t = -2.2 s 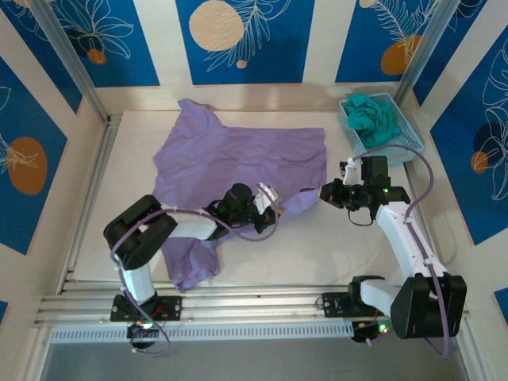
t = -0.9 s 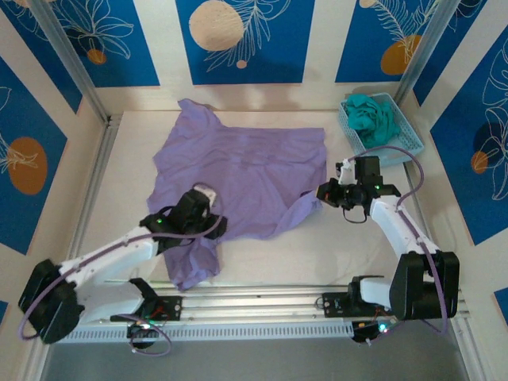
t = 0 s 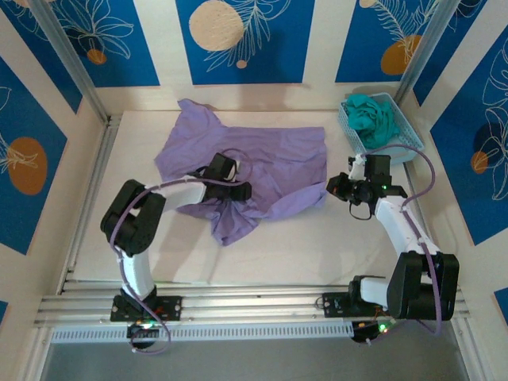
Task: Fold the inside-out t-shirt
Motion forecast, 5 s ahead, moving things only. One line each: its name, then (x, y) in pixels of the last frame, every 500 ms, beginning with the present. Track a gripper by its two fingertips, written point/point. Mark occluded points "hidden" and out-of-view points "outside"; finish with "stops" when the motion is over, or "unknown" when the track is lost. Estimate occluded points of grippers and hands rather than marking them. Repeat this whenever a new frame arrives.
purple t-shirt: (237, 169) (237, 171) (237, 171) (237, 171) (234, 167) (228, 158) (222, 148) (218, 149) (214, 150) (206, 152) (235, 182)
robot's left gripper: (235, 193)/(248, 193) (204, 233)/(218, 234) (215, 242)/(230, 243) (219, 244)/(228, 245) (217, 244)/(221, 245) (191, 190)/(191, 190) (59, 109)/(59, 109) (140, 57)/(140, 57) (64, 53)/(64, 53) (6, 33)/(6, 33) (156, 52)/(157, 52)
robot's right gripper: (327, 186)/(327, 186) (326, 189)/(326, 189) (323, 191)/(323, 191) (323, 193)/(323, 193) (323, 193)/(323, 193) (335, 163)/(335, 163) (403, 114)/(403, 114) (369, 89)/(369, 89) (395, 84)/(395, 84) (431, 86)/(431, 86) (363, 84)/(363, 84)

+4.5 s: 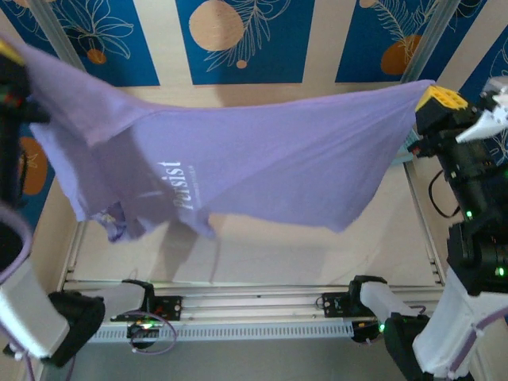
purple t-shirt: (206, 152) (235, 182) (244, 199) (243, 200) (243, 200) (243, 200) (242, 200) (241, 197) stops
robot's left gripper: (3, 35)/(3, 35) (155, 51)/(155, 51) (166, 96)/(185, 95) (190, 190)/(207, 184) (196, 205)/(214, 201) (194, 205)/(213, 202) (191, 204)/(210, 202) (183, 213)/(203, 210) (183, 215)/(203, 212) (184, 213)/(204, 212) (177, 247)/(197, 245)
robot's right gripper: (432, 87)/(432, 87) (364, 84)/(364, 84) (335, 116)/(347, 118) (326, 215)/(338, 219) (329, 244)/(339, 251) (332, 252)/(342, 258) (329, 253)/(335, 256) (327, 231)/(327, 231) (333, 226)/(342, 232) (335, 232)/(339, 234) (332, 213)/(332, 213)

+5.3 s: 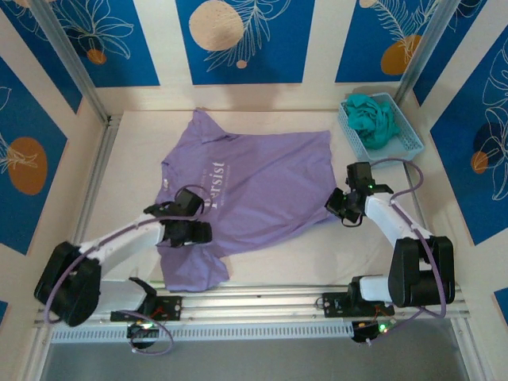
purple t-shirt: (239, 194) (242, 186) (244, 183) (243, 183) (243, 183) (242, 145) (200, 156) (253, 189) (247, 196) stops
robot's left gripper: (186, 239)/(206, 237) (209, 196)/(227, 195) (164, 231)/(186, 228) (166, 247)/(180, 243) (173, 239)/(173, 239) (122, 119)/(122, 119) outside (144, 57)/(144, 57) (171, 103)/(187, 103) (177, 155)/(193, 148) (194, 187)/(210, 181)
robot's right gripper: (331, 209)/(331, 209) (333, 206)/(333, 206) (332, 204)/(332, 204) (331, 203)/(331, 203) (336, 200)/(336, 200) (372, 128)/(372, 128) (444, 116)/(444, 116) (382, 96)/(382, 96) (332, 122)/(342, 125) (309, 163)/(321, 167) (312, 196)/(323, 202)

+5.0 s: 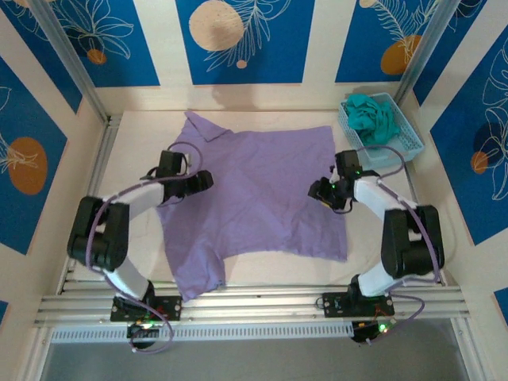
purple t-shirt: (247, 197) (246, 193) (245, 187) (243, 181) (242, 177) (242, 177) (242, 177) (242, 177) (244, 177) (247, 167) (248, 161)
robot's left gripper: (193, 187)/(210, 181) (186, 163)/(200, 155) (183, 146)/(196, 138) (191, 160)/(205, 150) (201, 177)/(218, 171) (184, 211)/(203, 206) (168, 263)/(185, 258) (175, 268)/(181, 266) (174, 247)/(174, 247) (165, 194)/(165, 194) (164, 167)/(164, 167)
robot's right gripper: (312, 195)/(322, 201) (313, 166)/(320, 172) (315, 144)/(322, 150) (326, 193)/(337, 199) (330, 231)/(339, 237) (333, 226)/(333, 226) (331, 220)/(331, 220) (332, 221)/(332, 221) (341, 221)/(341, 221) (343, 201)/(344, 201) (340, 184)/(341, 185)

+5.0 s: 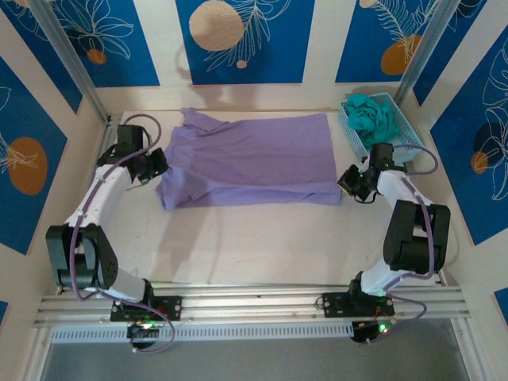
purple t-shirt: (248, 161) (248, 157) (248, 157) (252, 165) (256, 173) (259, 179) (259, 179) (259, 179) (259, 179) (259, 179) (258, 189)
robot's left gripper: (164, 166)/(164, 166) (169, 148)/(171, 147) (167, 170)/(176, 163) (181, 186)/(190, 180) (184, 216)/(196, 210) (183, 222)/(188, 217) (184, 222)/(189, 218) (183, 222)/(189, 218) (178, 223)/(188, 216) (191, 206)/(202, 200) (189, 230)/(199, 223)
robot's right gripper: (340, 184)/(341, 185) (331, 160)/(334, 163) (319, 166)/(327, 171) (325, 185)/(332, 188) (327, 195)/(336, 197) (217, 211)/(224, 201) (206, 213)/(209, 207) (218, 192)/(218, 192) (258, 173)/(267, 174) (330, 203)/(338, 211) (335, 222)/(341, 231)

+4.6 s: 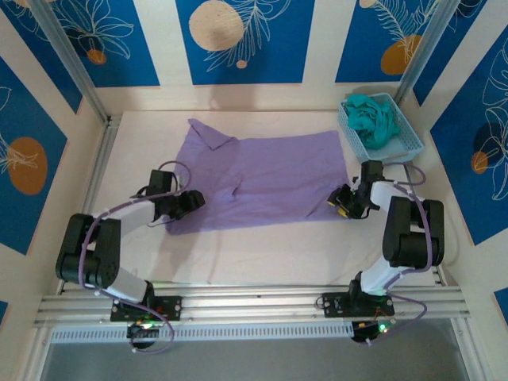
purple t-shirt: (259, 179) (258, 191) (256, 202) (256, 202) (256, 210) (256, 218) stops
robot's left gripper: (192, 208)/(203, 202) (187, 236)/(197, 229) (184, 163)/(196, 156) (185, 182)/(197, 176) (192, 221)/(203, 214) (182, 226)/(194, 218) (184, 171)/(196, 164) (183, 166)/(195, 159) (178, 159)/(191, 152) stops
robot's right gripper: (330, 203)/(338, 210) (335, 225)/(341, 234) (330, 168)/(339, 178) (319, 177)/(330, 184) (317, 217)/(326, 224) (320, 215)/(329, 225) (338, 161)/(349, 168) (337, 160)/(344, 163) (336, 162)/(346, 165) (334, 165)/(344, 167) (337, 167)/(340, 168)

